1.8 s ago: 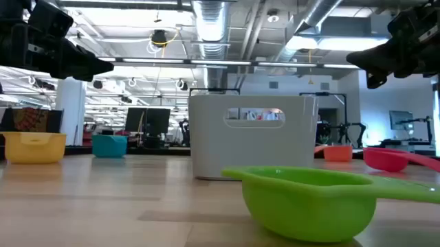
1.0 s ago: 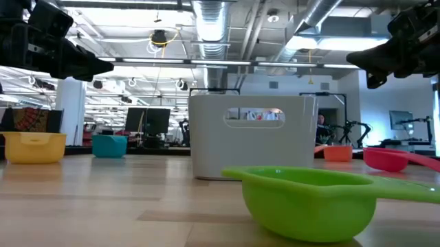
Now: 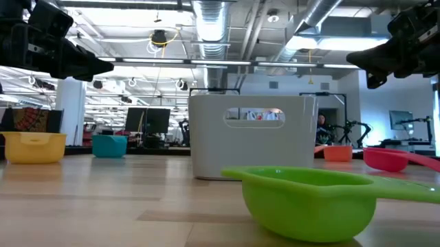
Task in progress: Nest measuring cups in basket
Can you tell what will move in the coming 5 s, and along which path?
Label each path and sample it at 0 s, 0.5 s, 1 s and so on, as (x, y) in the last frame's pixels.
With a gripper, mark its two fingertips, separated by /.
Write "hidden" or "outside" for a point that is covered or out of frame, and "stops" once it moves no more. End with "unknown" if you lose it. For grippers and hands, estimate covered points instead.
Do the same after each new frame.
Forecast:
robot's left gripper: (110, 65)/(110, 65) (115, 51)/(115, 51) (116, 72)/(116, 72) (117, 65)/(117, 65) (108, 78)/(108, 78) (57, 100)/(63, 97) (21, 104)/(28, 100) (13, 85)/(20, 80) outside/(3, 78) (0, 88)/(1, 84) (22, 103)/(21, 101)
robot's right gripper: (349, 59)/(347, 61) (349, 59)/(347, 61) (348, 55)/(346, 57) (336, 66)/(336, 69) (313, 60)/(314, 63) (252, 49)/(253, 52) (191, 54)/(196, 62) (127, 74)/(141, 91) (72, 99)/(93, 117) (58, 127)/(81, 139) (70, 132)/(93, 145)

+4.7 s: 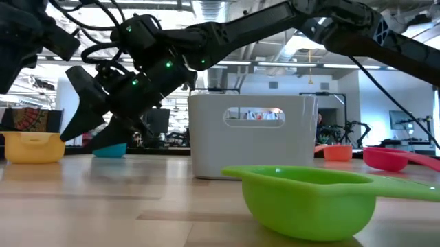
robot's left gripper: (1, 92)/outside (15, 117)/(14, 114) (2, 117)/(2, 114) (25, 103)/(27, 99) (35, 97)/(41, 94) (46, 77)/(54, 72) (64, 55)/(72, 50) (64, 59)/(74, 55) (62, 60)/(73, 56) (60, 60)/(72, 56) (57, 59)/(68, 55)
robot's right gripper: (62, 135)/(84, 146) (64, 111)/(86, 128) (80, 125)/(103, 139) (154, 103)/(168, 110) (173, 118)/(185, 122) (132, 124)/(144, 133) (120, 116)/(134, 128) (120, 119)/(135, 131) (113, 132)/(130, 144) (115, 133)/(130, 143) (116, 132)/(127, 141)

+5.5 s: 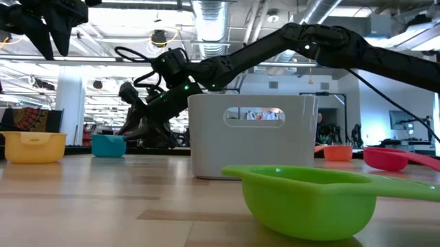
yellow measuring cup: (34, 147) (34, 147) (34, 147) (34, 147) (34, 147) (34, 147) (34, 147) (38, 144) (47, 135) (68, 134) (115, 74)
robot's left gripper: (54, 58)/(65, 54) (52, 58)/(63, 54) (65, 67)/(75, 64) (90, 81)/(93, 81) (105, 102)/(106, 102) (119, 111)/(119, 111) (92, 114)/(93, 114) (50, 119)/(58, 118) (20, 141)/(33, 143) (52, 147)/(52, 147) (120, 81)/(120, 81)
robot's right gripper: (117, 133)/(122, 139) (115, 147)/(115, 147) (121, 121)/(121, 121) (128, 112)/(128, 112) (135, 108)/(135, 108) (172, 95)/(172, 95) (192, 83)/(192, 83) (209, 36)/(210, 38) (221, 24)/(222, 27) (219, 17)/(220, 20) (206, 12)/(207, 17)

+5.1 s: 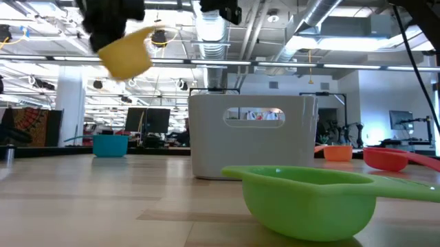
yellow measuring cup: (128, 54) (138, 35) (142, 37) (144, 42) (143, 43) (138, 37) (124, 54) (113, 95) (116, 106) (119, 118) (120, 121)
robot's left gripper: (131, 65)/(131, 65) (145, 39)/(145, 39) (141, 43)/(141, 43) (139, 47)/(139, 47) (141, 45)/(141, 45) (144, 33)/(144, 33) (104, 35)/(109, 33) (82, 33)/(92, 29) (84, 33)/(94, 30) (88, 34)/(98, 32) (87, 35)/(98, 33)
robot's right gripper: (201, 4)/(202, 11) (160, 4)/(165, 29) (157, 7)/(162, 20) (151, 13)/(155, 24) (162, 12)/(166, 31) (162, 13)/(163, 21) (129, 40)/(129, 40) (121, 87)/(121, 87) (127, 101)/(127, 101) stops

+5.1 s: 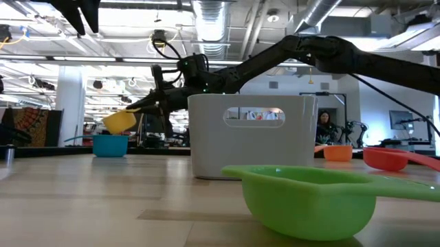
yellow measuring cup: (120, 121) (121, 122) (114, 130) (114, 137) (114, 142) (114, 142) (114, 142) (114, 142) (114, 142) (115, 142) (126, 142)
teal measuring cup: (107, 145) (107, 145) (109, 145) (110, 145) (111, 145) (111, 145) (111, 145) (111, 145) (111, 145) (110, 145) (122, 145)
robot's left gripper: (87, 35)/(98, 33) (87, 35)/(97, 32) (86, 35)/(97, 32) (86, 35)/(97, 32) (86, 35)/(97, 32) (104, 54)/(114, 55) (116, 95)/(125, 97) (116, 122)/(124, 122) (108, 137)/(117, 138) (100, 145)/(107, 146) (111, 142)/(113, 142)
robot's right gripper: (126, 104)/(126, 104) (126, 103)/(127, 105) (125, 98)/(128, 112) (122, 102)/(125, 115) (126, 97)/(130, 106) (175, 56)/(179, 66) (212, 54)/(214, 59) (223, 27)/(224, 31) (222, 27)/(223, 31) (220, 24)/(222, 28) (236, 17)/(238, 20)

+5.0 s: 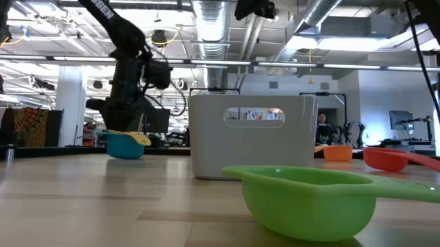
yellow measuring cup: (126, 142) (131, 142) (135, 143) (135, 143) (135, 143) (135, 143) (134, 143) (131, 143) (131, 143) (137, 143) (143, 143)
teal measuring cup: (122, 145) (124, 146) (127, 147) (127, 147) (127, 147) (127, 147) (127, 147) (128, 147) (131, 147) (137, 147) (143, 147)
robot's left gripper: (111, 142)/(113, 142) (120, 134)/(122, 134) (110, 135)/(120, 136) (97, 108)/(110, 108) (96, 62)/(105, 57) (91, 45)/(94, 39) (87, 44)/(86, 37) (91, 52)/(93, 47) (106, 108)/(109, 106) (96, 148)/(96, 148) (96, 153)/(96, 153)
robot's right gripper: (236, 17)/(238, 20) (239, 14)/(239, 15) outside outside (203, 21)/(203, 26) (160, 87)/(164, 93) (157, 131)/(168, 140) (127, 111)/(136, 123) (159, 88)/(165, 96) (138, 124)/(143, 128) (139, 140)/(143, 142)

